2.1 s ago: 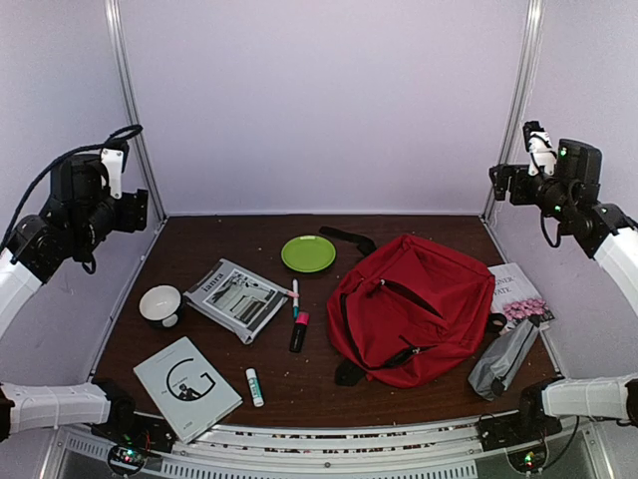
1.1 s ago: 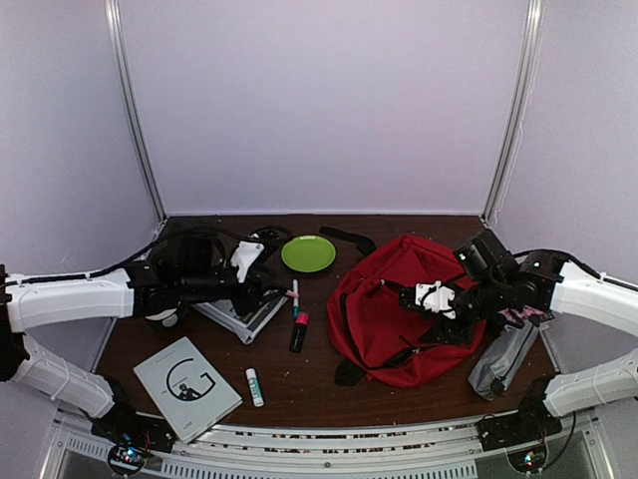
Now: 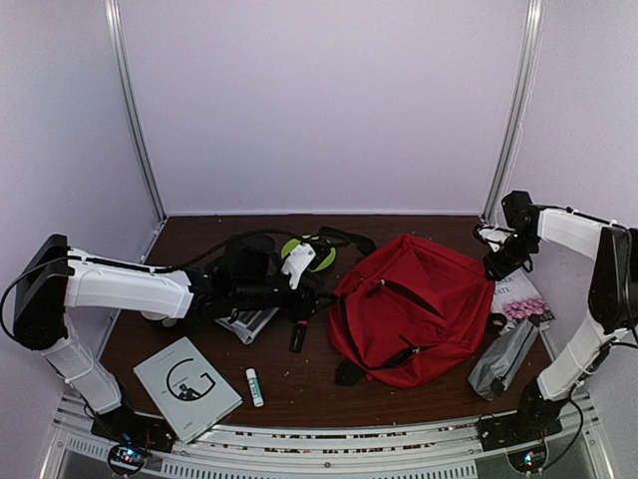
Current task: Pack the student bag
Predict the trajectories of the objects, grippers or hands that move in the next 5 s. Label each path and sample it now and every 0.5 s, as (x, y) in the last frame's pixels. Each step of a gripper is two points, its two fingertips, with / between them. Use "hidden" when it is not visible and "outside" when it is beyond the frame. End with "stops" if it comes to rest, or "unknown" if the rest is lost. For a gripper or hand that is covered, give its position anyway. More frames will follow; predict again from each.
red backpack: (411, 309) (409, 299) (407, 289) stops
robot's left gripper: (326, 285)/(337, 299) (321, 286)/(334, 302) (317, 291)/(331, 306) (327, 291)/(338, 308) (338, 296)/(345, 317) (323, 305)/(333, 325) (309, 298)/(321, 317) (256, 289)/(283, 303) (188, 254)/(218, 249) (187, 267)/(210, 259) (188, 270)/(211, 262)
robot's right gripper: (487, 276)/(497, 270) (475, 258)/(475, 258) (455, 232)/(456, 231) (446, 224)/(454, 223) (468, 264)/(476, 253) (426, 331)/(426, 310) (415, 346)/(412, 328) (410, 299)/(410, 294) (355, 278)/(362, 263) (292, 268)/(304, 264) (281, 286)/(294, 285)

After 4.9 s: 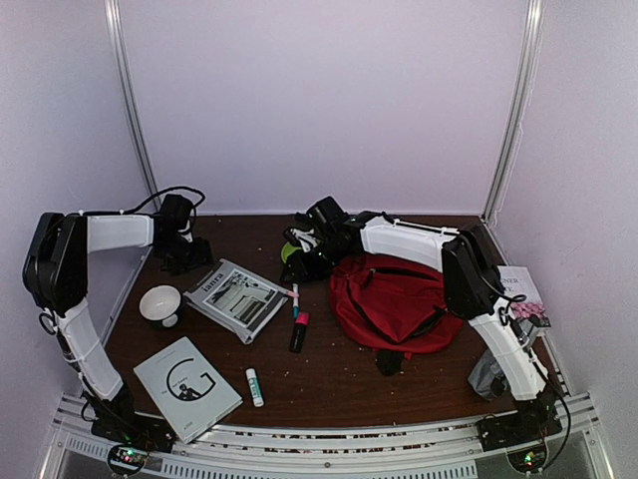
grey ianra magazine: (237, 299) (235, 300) (234, 300) (234, 300) (229, 303) (230, 303) (231, 303) (247, 292) (258, 283) (264, 276) (265, 278)
robot's left gripper: (189, 270)/(212, 263) (191, 276)/(213, 269) (197, 273)/(215, 268) (200, 273)/(217, 267) (204, 272)/(219, 267) (206, 271)/(221, 265) (207, 262)/(224, 255) (208, 247)/(232, 234) (220, 314)/(243, 296) (238, 312)/(253, 289) (252, 312)/(259, 292)
robot's right gripper: (282, 282)/(295, 281) (276, 293)/(286, 293) (269, 287)/(278, 288) (269, 290)/(279, 291) (264, 290)/(273, 291) (264, 300)/(268, 302) (270, 302)/(270, 302) (276, 274)/(276, 275) (296, 268)/(297, 268) (299, 269)/(299, 269) (300, 275)/(300, 275)

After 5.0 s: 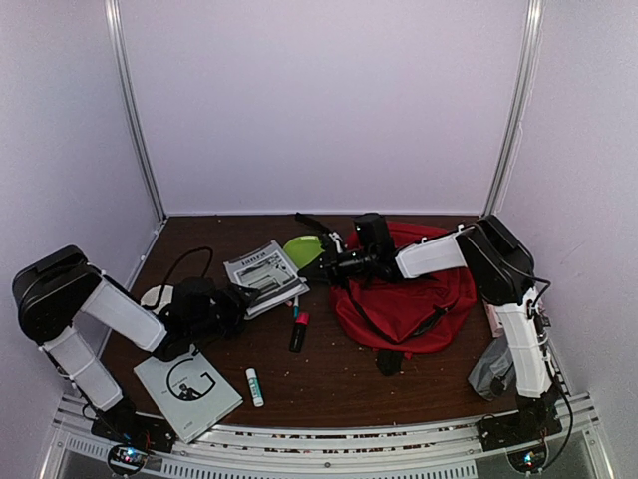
grey ianra magazine: (265, 278) (261, 276) (287, 261) (314, 245) (322, 259) (313, 276) (320, 304) (327, 332) (355, 332) (364, 314) (364, 309)
robot's left gripper: (252, 312)/(259, 292) (259, 293)/(261, 281) (259, 273)/(263, 267) (283, 266)/(287, 266) (288, 277)/(289, 277) (283, 289)/(284, 287) (279, 301)/(281, 299) (287, 336)/(289, 334) (321, 341)/(322, 338) (335, 319)/(335, 316) (336, 317)/(336, 314)
robot's right gripper: (300, 275)/(300, 275) (301, 285)/(301, 285) (314, 249)/(320, 252) (407, 246)/(410, 232) (428, 324)/(427, 305) (415, 342)/(410, 321) (404, 300)/(404, 300) (410, 258)/(410, 257) (417, 262)/(417, 261) (419, 278)/(419, 277) (418, 282)/(418, 281)

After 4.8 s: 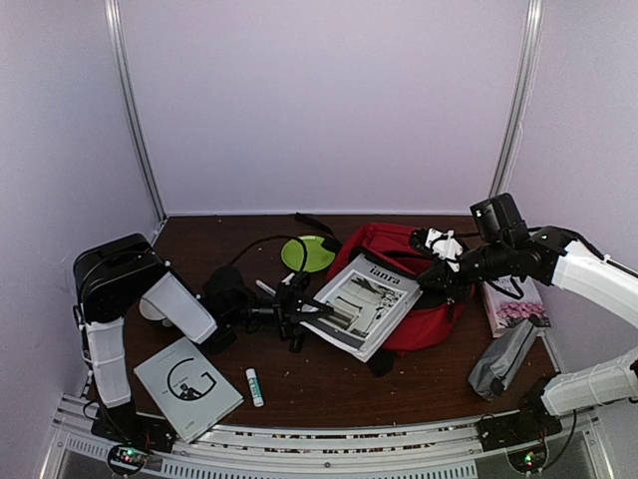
red backpack: (399, 287) (405, 292) (408, 294) (408, 294) (404, 298) (401, 303) (398, 305) stops
grey ianra magazine: (361, 305) (368, 315) (373, 322) (372, 322) (377, 317) (386, 306) (386, 305) (377, 309) (373, 313) (375, 315) (376, 317)
robot's left gripper: (332, 315)/(332, 312) (343, 322)/(344, 319) (349, 329)/(350, 327) (349, 330)/(349, 328) (353, 326)/(353, 324) (367, 300)/(368, 298) (366, 299)/(375, 289) (342, 299)/(359, 288) (315, 322)/(327, 322) (341, 327)/(341, 327) (346, 337)/(346, 337)
robot's right gripper: (419, 281)/(419, 280) (418, 295)/(418, 294) (399, 315)/(402, 301) (383, 288)/(386, 282) (388, 267)/(389, 266) (390, 293)/(390, 292) (391, 302)/(391, 301) stops

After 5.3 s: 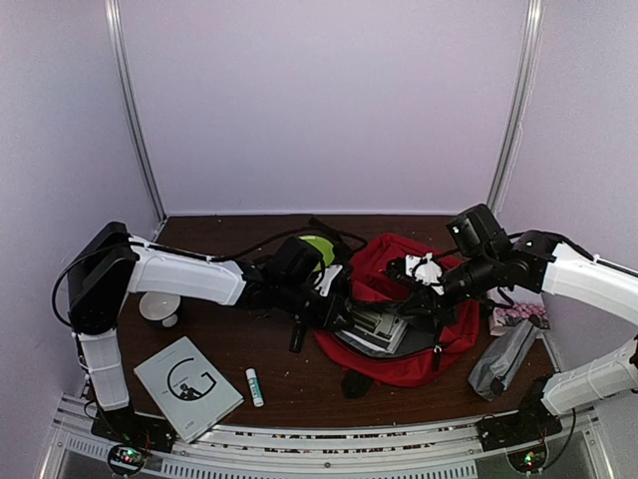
red backpack: (398, 310) (399, 312) (399, 312) (399, 312) (399, 312) (399, 312) (394, 312) (375, 312) (366, 312) stops
Designer Fate book with pink flowers: (515, 299) (515, 299) (515, 299) (515, 299) (515, 299) (513, 299) (506, 300) (491, 301) (486, 295) (485, 269) (458, 224)
black highlighter with pink cap: (299, 331) (299, 331) (299, 331) (299, 331) (299, 331) (299, 331) (298, 331) (290, 331) (280, 330) stops
robot's left gripper: (352, 325)/(352, 325) (332, 319)/(332, 319) (316, 313)/(316, 313) (324, 294)/(329, 296) (333, 291)/(346, 297) (345, 283)/(358, 288) (344, 286)/(357, 291) (344, 287)/(357, 292) (343, 292)/(357, 297) (347, 285)/(366, 291) (369, 263)/(393, 259)
robot's right gripper: (398, 311)/(398, 311) (394, 330)/(394, 327) (407, 323)/(407, 304) (498, 270)/(511, 264) (533, 302)/(552, 299) (528, 306)/(545, 304) (522, 305)/(536, 305) (514, 300)/(519, 302) (511, 295)/(511, 295) (521, 261)/(521, 261) (492, 228)/(492, 228)

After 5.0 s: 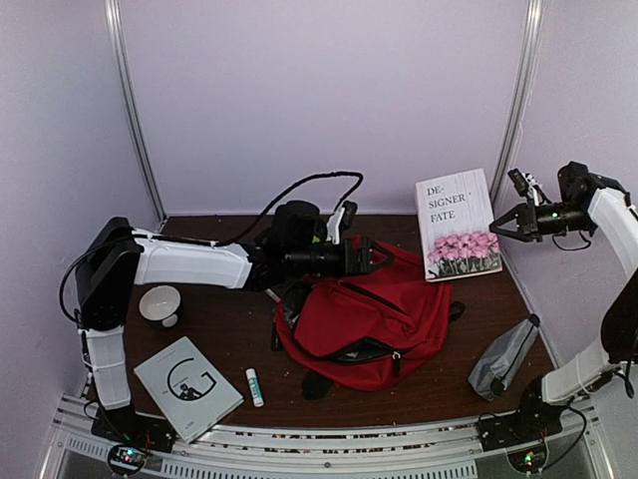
red backpack: (365, 312) (365, 312) (365, 312) (365, 312) (365, 312) (365, 312) (365, 312) (365, 312) (369, 308) (395, 304) (399, 307)
grey ianra magazine: hidden hidden hidden hidden hidden hidden hidden hidden (342, 314) (370, 308) (376, 311)
Designer Fate book with pink flowers: (459, 225) (437, 193) (429, 196) (425, 203) (410, 211) (335, 203) (254, 244) (230, 270) (245, 290) (298, 323) (339, 348)
robot's left gripper: (369, 263)/(393, 259) (388, 250)/(404, 239) (397, 248)/(409, 235) (404, 240)/(408, 233) (386, 251)/(390, 246) (305, 231)/(312, 228) (217, 276)/(227, 274) (191, 300)/(202, 299) (207, 315)/(216, 314) (263, 337)/(268, 335) (302, 367)/(306, 364)
robot's right gripper: (492, 228)/(492, 228) (471, 200)/(471, 200) (464, 206)/(464, 206) (461, 212)/(461, 212) (467, 214)/(472, 217) (416, 276)/(423, 255) (339, 363)/(333, 323) (326, 367)/(323, 336) (365, 286)/(366, 286) (414, 252)/(414, 252) (409, 255)/(409, 255)

